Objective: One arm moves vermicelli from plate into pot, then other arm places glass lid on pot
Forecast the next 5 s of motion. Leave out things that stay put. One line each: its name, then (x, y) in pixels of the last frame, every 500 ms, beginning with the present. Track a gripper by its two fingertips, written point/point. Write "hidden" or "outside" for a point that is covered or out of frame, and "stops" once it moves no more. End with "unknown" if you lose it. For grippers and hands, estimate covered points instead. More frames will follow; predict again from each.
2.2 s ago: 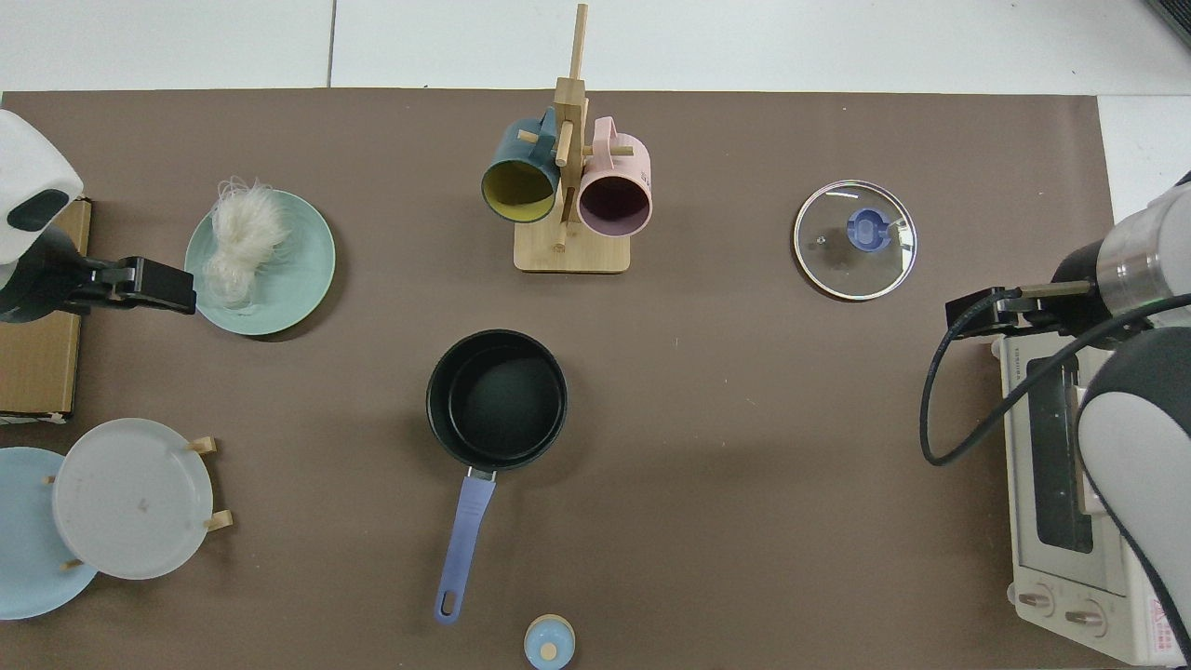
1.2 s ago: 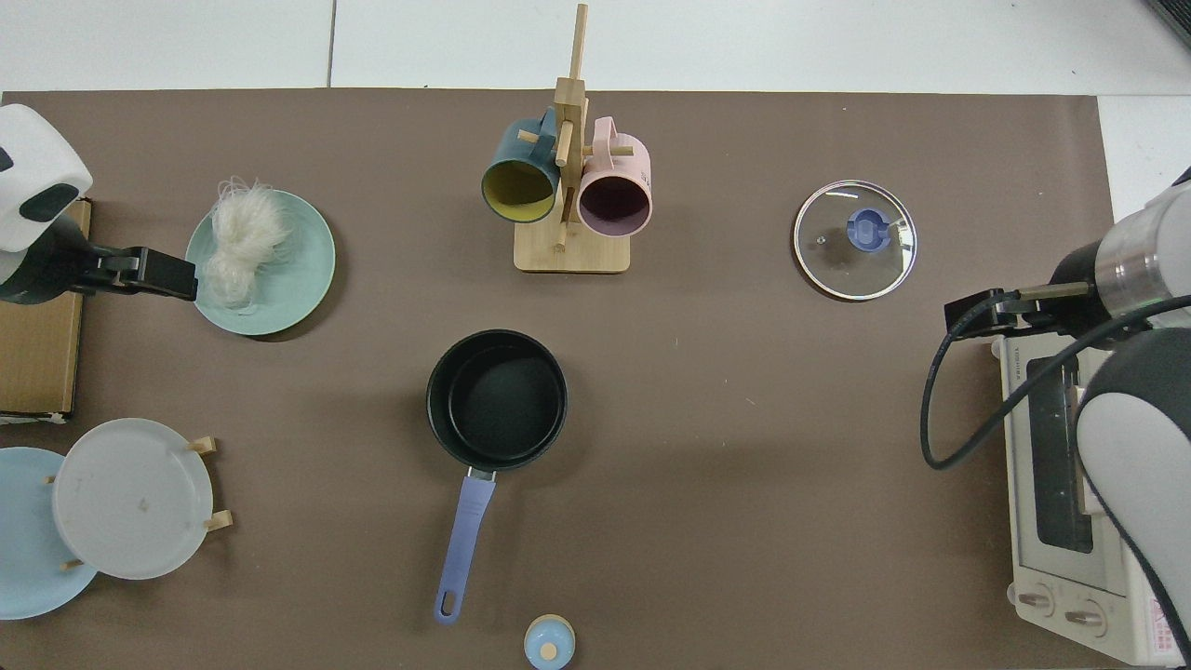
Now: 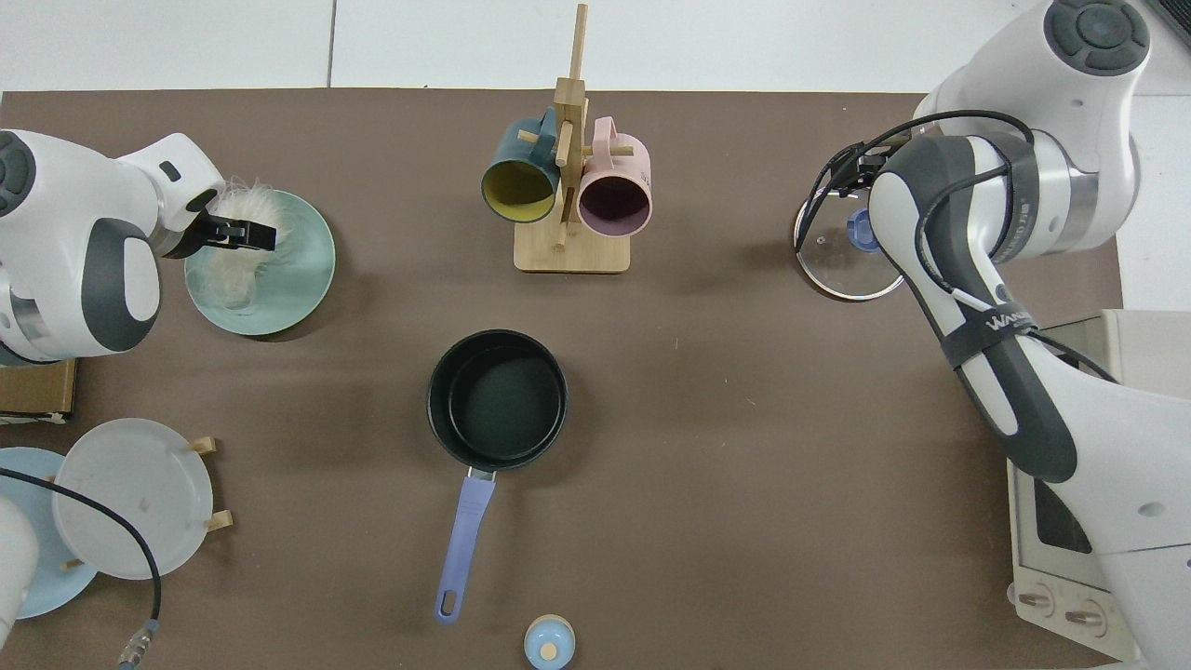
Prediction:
white vermicelli bundle: (242, 242) (242, 242) (242, 242) (242, 242) (241, 242) (223, 251) (206, 286) (346, 337) (438, 362) (486, 385) (504, 399)
glass lid with blue knob: (854, 240) (854, 240) (854, 240) (854, 240) (855, 240) (874, 239) (942, 250) (981, 278) (977, 279) (976, 279) (963, 280)
robot's left gripper: (267, 243)/(197, 237) (276, 245)/(209, 242) (291, 253)/(227, 249) (289, 253)/(230, 245) (271, 250)/(246, 246) (244, 250)/(218, 245) (233, 301)/(204, 296) (365, 326)/(337, 325) (471, 341)/(445, 343) (510, 366)/(488, 368) (517, 390)/(496, 390)
robot's right gripper: (920, 185)/(848, 189) (893, 218)/(828, 221) (905, 231)/(841, 233) (901, 231)/(840, 232) (888, 231)/(847, 232) (919, 215)/(873, 217) (1017, 247)/(959, 248) (1037, 266)/(977, 267) stops

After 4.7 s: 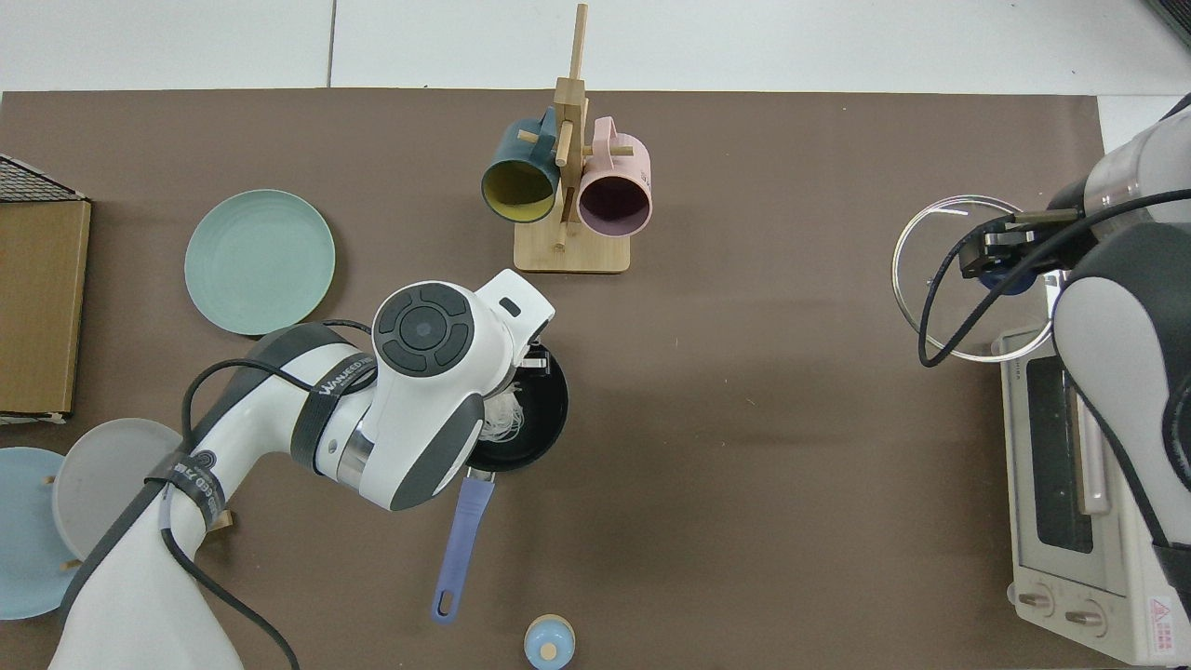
glass lid with blue knob: (975, 279) (954, 280) (932, 282) (901, 288) (831, 303) (710, 334) (572, 368) (514, 386) (506, 391) (497, 398) (496, 399)
robot's left gripper: (514, 371)/(492, 372) (515, 398)/(494, 398) (521, 400)/(483, 400) (517, 382)/(444, 384) (343, 298)/(262, 296) (200, 283)/(105, 287) (161, 298)/(61, 297) (175, 300)/(79, 293) (181, 299)/(86, 292) stops
robot's right gripper: (1032, 267)/(972, 268) (1017, 267)/(957, 269) (983, 270)/(923, 272) (926, 281)/(866, 283) (805, 314)/(745, 313) (678, 344)/(621, 341) (558, 378)/(507, 372) (522, 386)/(472, 379) (524, 388)/(476, 382) (518, 402)/(470, 394) (518, 402)/(470, 395)

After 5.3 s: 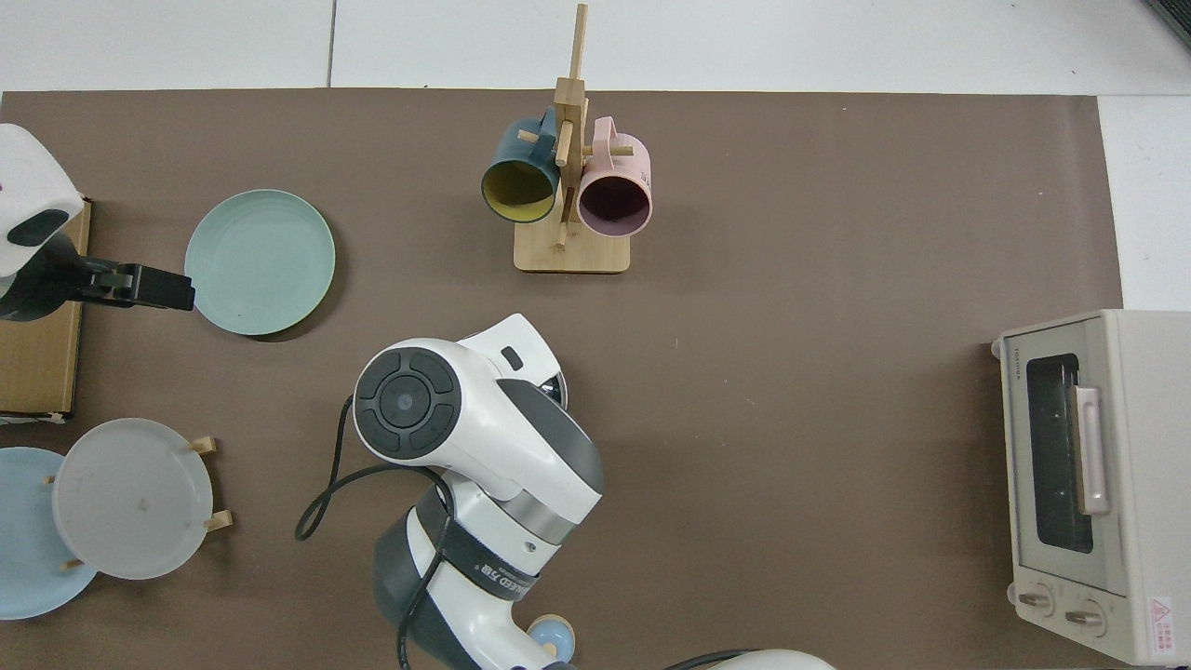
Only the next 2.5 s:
robot's right gripper: (522, 402)/(468, 393) (563, 378)/(483, 360) (810, 322)/(716, 299) (1013, 294)/(915, 280) (1069, 287)/(973, 278) (1083, 324)/(986, 326)

